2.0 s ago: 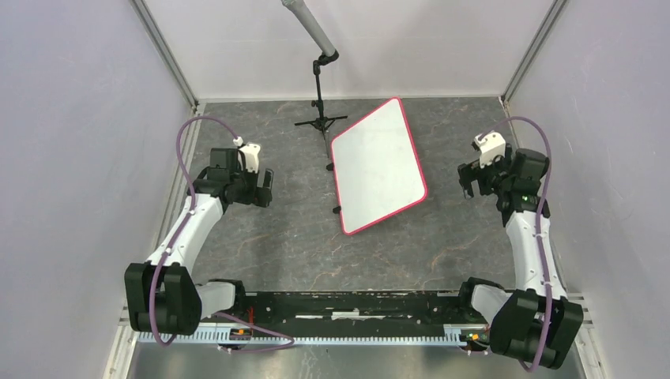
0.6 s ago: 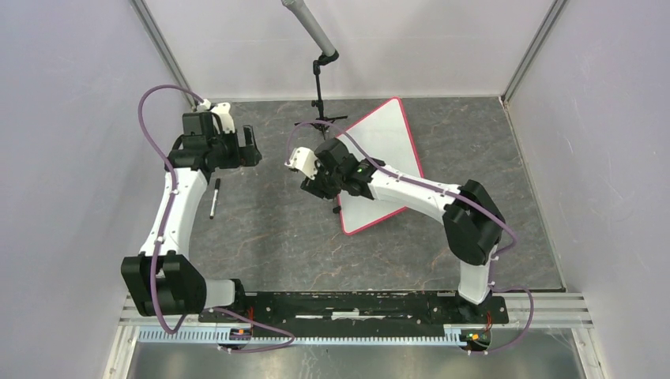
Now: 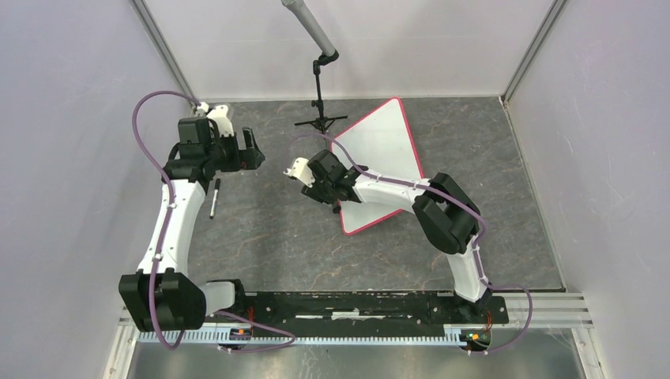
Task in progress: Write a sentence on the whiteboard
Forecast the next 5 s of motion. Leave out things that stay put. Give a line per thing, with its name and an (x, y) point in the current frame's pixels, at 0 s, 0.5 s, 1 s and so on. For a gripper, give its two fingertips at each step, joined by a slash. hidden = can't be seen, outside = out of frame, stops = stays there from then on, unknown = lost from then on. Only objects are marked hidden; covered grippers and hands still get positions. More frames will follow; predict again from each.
red-framed whiteboard: (377, 166) (385, 165) (400, 156) (410, 146) (410, 144) (407, 143) (401, 144) (379, 157) (371, 176) (367, 187) (364, 194)
robot's right gripper: (324, 198)/(329, 186) (342, 214)/(346, 204) (381, 216)/(384, 207) (427, 203)/(433, 196) (437, 199)/(444, 193) (436, 196)/(444, 190) (436, 191)/(440, 187) (418, 202)/(422, 198) (413, 218)/(416, 214) (412, 233)/(414, 229) (412, 244)/(412, 244)

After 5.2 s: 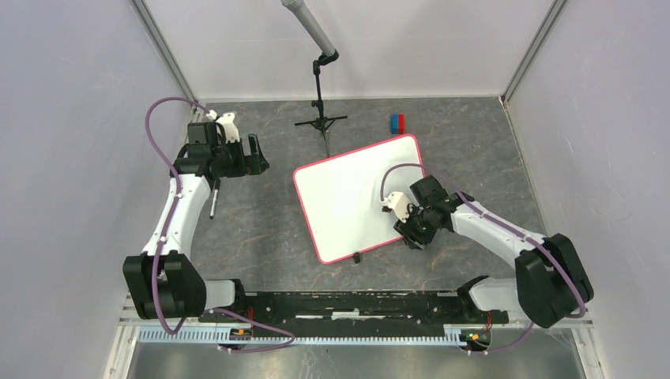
red-framed whiteboard: (362, 198) (362, 198) (362, 198) (358, 203) (351, 212) stops
white marker pen: (215, 199) (215, 199) (215, 199) (215, 199) (215, 199) (215, 199) (215, 199) (215, 199) (215, 199) (218, 199) (227, 181)
black marker cap: (218, 184) (218, 184) (218, 184) (218, 184) (218, 184) (218, 184) (218, 184) (218, 184) (218, 184) (219, 184) (227, 164)
robot's left gripper: (242, 167)/(267, 165) (242, 167)/(267, 165) (242, 167)/(267, 164) (240, 166)/(266, 163) (240, 166)/(266, 163) (240, 168)/(266, 164) (229, 172)/(256, 167) (214, 185)/(237, 182) (211, 191)/(227, 191) (218, 192)/(221, 192) (230, 188)/(230, 188)
robot's right gripper: (409, 247)/(414, 238) (403, 236)/(410, 228) (404, 237)/(411, 231) (403, 236)/(403, 236) (398, 250)/(398, 250) (393, 257)/(399, 249) (387, 253)/(400, 232) (383, 207)/(399, 180) (389, 195)/(406, 168) (382, 183)/(400, 156) (374, 171)/(393, 146)

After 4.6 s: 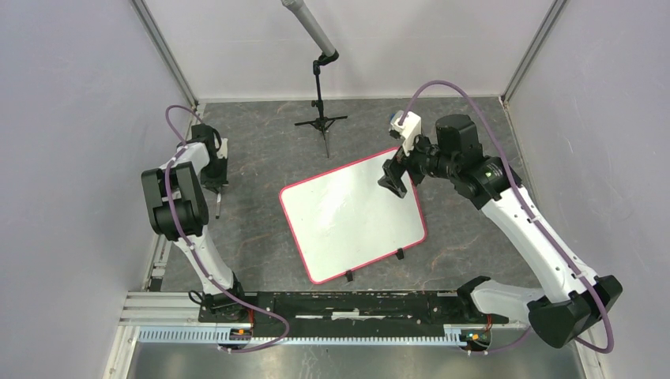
white marker pen: (219, 199) (230, 174) (245, 138) (262, 135) (270, 139) (291, 147) (318, 172) (336, 209) (344, 227) (344, 222) (345, 200)
black marker cap: (220, 184) (229, 156) (235, 117) (247, 113) (255, 119) (275, 129) (300, 161) (317, 203) (327, 222) (326, 218) (322, 199)
robot's left gripper: (221, 192)/(221, 192) (231, 164)/(231, 164) (240, 118)/(240, 118) (256, 124)/(256, 124) (265, 131)/(265, 131) (268, 137)/(270, 133) (270, 143)/(282, 149) (314, 188)/(320, 200) (328, 213)/(331, 221) (331, 222)/(331, 223) (325, 199)/(325, 199)
robot's right gripper: (380, 180)/(397, 154) (369, 162)/(388, 138) (331, 157)/(342, 130) (286, 180)/(292, 156) (276, 172)/(282, 153) (285, 162)/(285, 162) (333, 184)/(334, 184) (358, 232)/(358, 232) (360, 236)/(360, 236) (359, 235)/(359, 235) (353, 214)/(354, 186)

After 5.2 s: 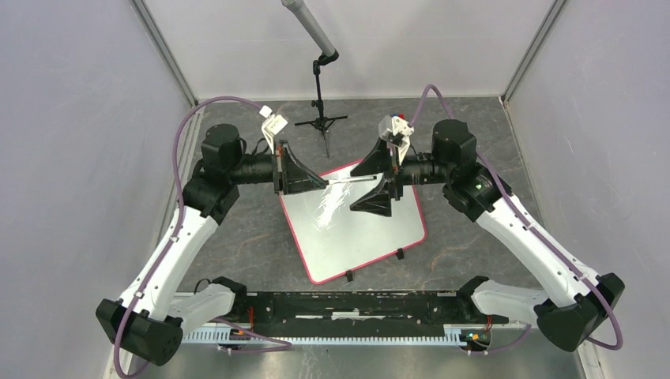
white marker pen: (347, 180) (345, 173) (345, 175) (345, 178) (345, 180) (345, 180) (345, 181) (345, 182) (360, 169) (377, 160) (389, 169)
black marker cap: (319, 183) (319, 175) (319, 178) (319, 181) (319, 183) (319, 183) (319, 184) (319, 184) (307, 178) (282, 178) (238, 196)
robot's left gripper: (325, 183)/(325, 184) (325, 174)/(325, 174) (326, 177)/(326, 177) (327, 180)/(327, 180) (326, 183)/(327, 183) (327, 182)/(327, 182) (325, 185)/(325, 185) (326, 184)/(326, 184) (324, 183)/(324, 183) (287, 162)/(287, 162) (232, 190)/(233, 190)
robot's right gripper: (350, 204)/(351, 174) (343, 188)/(340, 173) (341, 185)/(340, 177) (340, 188)/(339, 179) (340, 189)/(339, 181) (339, 185)/(339, 180) (339, 185)/(339, 178) (339, 184)/(338, 179) (341, 180)/(341, 179) (381, 151)/(382, 150) (392, 162)/(392, 161)

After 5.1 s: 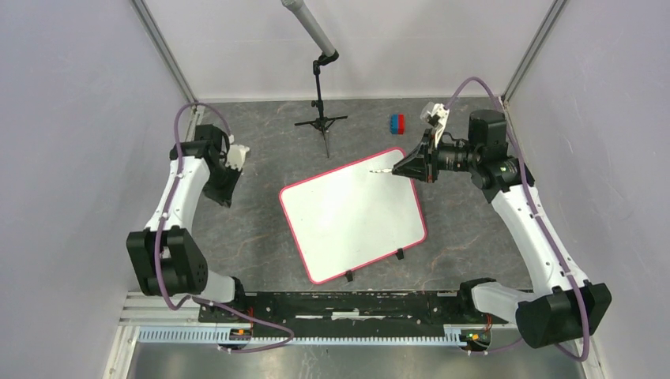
white marker pen: (393, 172) (394, 177) (394, 182) (395, 183) (396, 187) (382, 192) (365, 196) (359, 195) (358, 196) (358, 198) (352, 198)
black marker cap: (225, 202) (230, 210) (235, 217) stops
robot's left gripper: (228, 204)/(228, 204) (227, 217)/(228, 217) (233, 216)/(237, 218) (233, 216)/(243, 220) (230, 182)/(255, 190) (253, 154)/(274, 162) (288, 178)/(303, 187) (305, 188)/(310, 190) (319, 190)/(319, 190) (315, 194)/(315, 194) (302, 188)/(309, 195)
robot's right gripper: (394, 168)/(394, 167) (396, 179)/(397, 177) (396, 179)/(396, 178) (396, 180)/(396, 179) (397, 182)/(397, 180) (386, 190)/(386, 188) (362, 192)/(363, 191) (355, 194)/(355, 192) (356, 194)/(356, 192) (356, 197)/(356, 195) (354, 200)/(354, 198)

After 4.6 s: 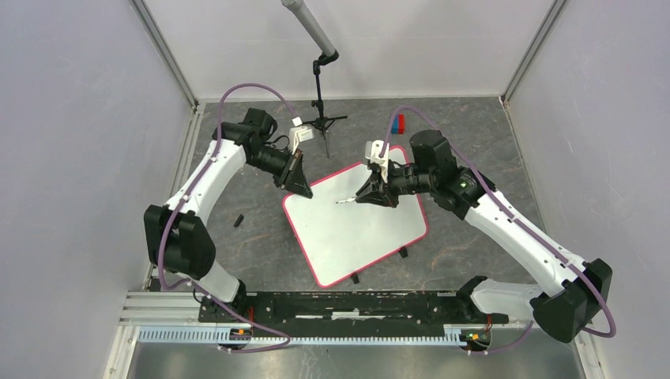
white marker pen: (358, 199) (350, 197) (342, 195) (339, 194) (334, 196) (319, 202) (315, 210) (315, 210) (315, 209) (315, 194) (320, 200)
robot's left gripper: (312, 195)/(313, 195) (295, 181)/(302, 188) (287, 192)/(293, 197) (291, 190)/(291, 190) (285, 183)/(290, 188) (279, 187)/(286, 191) (283, 187)/(287, 190) stops
robot's right gripper: (356, 197)/(356, 196) (352, 199)/(352, 197) (336, 193)/(336, 191) (337, 193)/(337, 191) (333, 196)/(333, 194) (314, 202)/(314, 200) (309, 210)/(309, 207) (308, 212)/(309, 210) (309, 206)/(309, 204) (309, 189)/(310, 187) (313, 196)/(314, 194)

